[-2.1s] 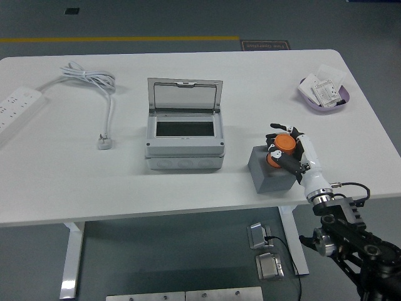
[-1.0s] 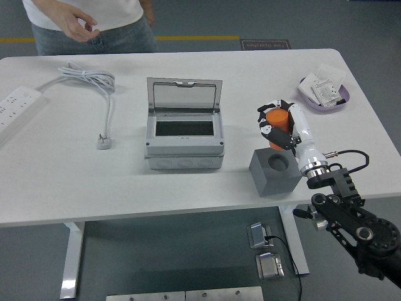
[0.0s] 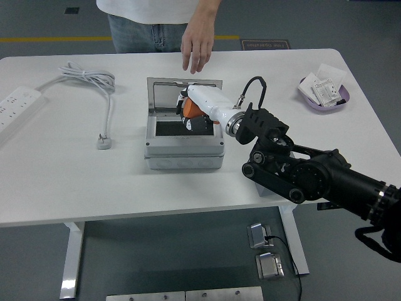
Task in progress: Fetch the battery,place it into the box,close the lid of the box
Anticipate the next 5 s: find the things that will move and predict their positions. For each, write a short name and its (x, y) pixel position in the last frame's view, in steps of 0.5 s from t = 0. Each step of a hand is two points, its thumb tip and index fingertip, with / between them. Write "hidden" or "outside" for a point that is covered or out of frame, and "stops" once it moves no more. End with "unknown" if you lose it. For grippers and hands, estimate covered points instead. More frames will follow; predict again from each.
orange cylindrical battery: (200, 112) (195, 114) (197, 122) (197, 122) (173, 129) (187, 139) stops
transparent hinged lid: (185, 95) (185, 95) (185, 95) (185, 95) (185, 95) (185, 96) (185, 96) (185, 98) (185, 110) (185, 126) (185, 125)
white and black robot hand: (184, 120)/(178, 103) (178, 122)/(171, 109) (180, 129)/(174, 115) (179, 129)/(169, 111) (174, 134)/(166, 105) (182, 112)/(177, 80) (193, 78)/(191, 46) (187, 103)/(187, 73) (196, 120)/(192, 89) (211, 130)/(203, 100) (244, 116)/(246, 87)
human hand on the left: outside outside outside outside (147, 102)/(147, 120) (151, 106)/(148, 122) (151, 106)/(148, 122) (151, 106)/(148, 122) (151, 105)/(148, 122) (140, 93)/(137, 106) (91, 40)/(93, 46)
human hand on the right: (185, 69)/(192, 73) (178, 83)/(186, 90) (180, 91)/(187, 97) (182, 91)/(189, 98) (189, 78)/(195, 88) (212, 102)/(224, 116) (212, 104)/(222, 118) (213, 103)/(223, 118) (215, 102)/(224, 118) (217, 103)/(224, 118) outside

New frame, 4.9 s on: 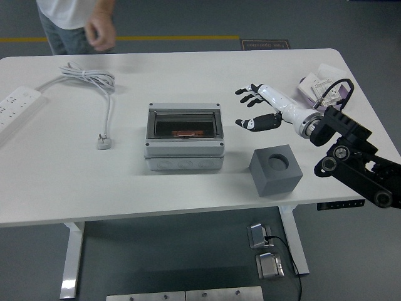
white and black robot hand: (236, 122)/(236, 93) (279, 101)/(287, 71) (332, 117)/(334, 85) (353, 116)/(349, 82) (350, 116)/(348, 82) (350, 117)/(348, 83) (353, 116)/(350, 83) (352, 117)/(349, 85) (354, 115)/(351, 83) (359, 113)/(357, 78) (363, 113)/(364, 78)

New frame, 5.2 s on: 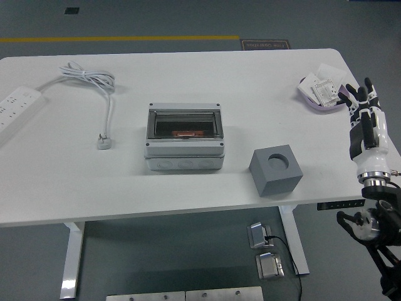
orange cylindrical battery: (187, 139) (187, 139) (187, 139) (187, 139) (187, 139) (187, 139) (222, 137) (271, 139) (282, 154) stops
transparent hinged lid: (185, 125) (185, 125) (185, 125) (185, 116) (184, 99) (179, 76) (170, 52) (166, 45) (182, 84) (186, 94) (185, 96)
grey box cover with slot: (185, 131) (185, 131) (185, 131) (185, 131) (185, 129) (173, 107) (159, 82) (155, 78) (177, 121) (184, 129) (184, 132)
white and black robot hand: (365, 113)/(367, 78) (366, 111)/(363, 76) (371, 109)/(366, 75) (377, 108)/(365, 76) (381, 110)/(366, 78) (382, 110)/(367, 79) (387, 107)/(371, 75) (392, 104)/(375, 70) (394, 103)/(377, 69) (397, 103)/(381, 69) (398, 105)/(383, 72)
human hand on the left: outside outside outside (156, 107)/(150, 124) (144, 100)/(141, 118) (138, 86)/(126, 105) (132, 67)/(117, 78) (128, 63)/(117, 70) (146, 108)/(140, 124) (151, 122)/(143, 135) (130, 102)/(129, 116)
human hand on the right: outside outside (115, 45)/(126, 54) (212, 105)/(221, 119) (211, 98)/(225, 116) (200, 85)/(217, 109) (222, 103)/(238, 120) (258, 134)/(281, 144) (245, 122)/(270, 137) (207, 102)/(226, 134) (204, 102)/(225, 125)

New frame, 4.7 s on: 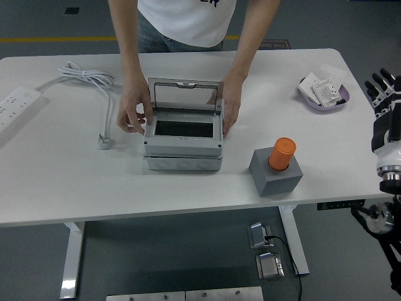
orange cylindrical battery: (282, 154) (282, 154) (282, 154) (282, 154) (282, 154) (282, 154) (282, 154) (282, 154) (281, 155) (283, 152) (281, 131)
white and black robot hand: (398, 103)/(382, 70) (399, 107)/(383, 74) (393, 110)/(378, 80) (362, 115)/(350, 83) (294, 121)/(303, 100) (274, 130)/(287, 110) (269, 136)/(282, 116) (265, 142)/(275, 122) (264, 148)/(268, 130) (267, 145)/(267, 130) (264, 124)/(261, 114)
human hand on the left: (149, 123)/(143, 133) (118, 88)/(119, 105) (56, 35)/(62, 36) outside outside outside outside outside outside outside outside
human hand on the right: (209, 103)/(224, 134) (201, 100)/(226, 119) outside outside outside outside outside outside outside outside (47, 6)/(51, 10)

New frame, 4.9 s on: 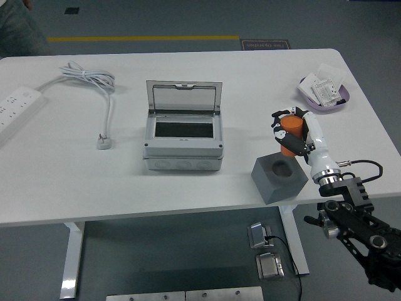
orange cylindrical battery: (291, 136) (242, 112) (205, 106) (189, 108) (193, 121) (195, 125) (195, 127) (195, 129) hidden hidden hidden
white and black robot hand: (275, 127)/(273, 115) (220, 115)/(215, 107) (188, 114)/(183, 101) (172, 117)/(165, 103) (176, 130)/(170, 117) (178, 133)/(171, 119) (176, 132)/(168, 116) (173, 130)/(168, 108) (175, 112)/(174, 85) (181, 88)/(182, 61) (188, 101)/(190, 76)
human hand on the left: outside outside (32, 29)/(38, 44) (126, 80)/(121, 103) (151, 104)/(146, 122) stops
human hand on the right: (26, 5)/(30, 9) (128, 11)/(132, 15) (152, 25)/(154, 30) (203, 78)/(214, 94) (213, 100)/(225, 114) (213, 103)/(224, 115) (214, 103)/(224, 116) (214, 103)/(224, 116) (213, 105)/(224, 119) (212, 107)/(222, 123) (213, 106)/(222, 123)

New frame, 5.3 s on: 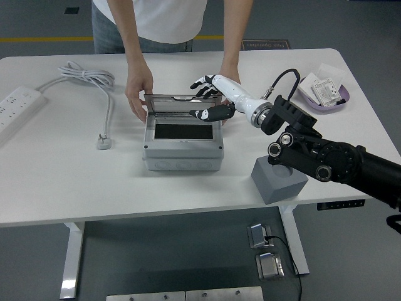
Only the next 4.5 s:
transparent hinged lid: (184, 105) (184, 132) stops
white and black robot hand: (190, 113)/(190, 87) (192, 139)/(190, 114) (226, 126)/(225, 102) (263, 108)/(270, 88) (319, 122)/(314, 99) (353, 131)/(336, 126) (361, 135)/(335, 143) (366, 147)/(331, 152) (366, 151)/(327, 156) (352, 149)/(314, 153)
human hand on the left: (151, 107)/(147, 121) (152, 107)/(147, 120) (93, 50)/(99, 66) outside outside outside outside outside outside outside
human hand on the right: (214, 105)/(222, 123) (214, 105)/(222, 122) (188, 81)/(192, 92) outside outside outside outside outside outside outside

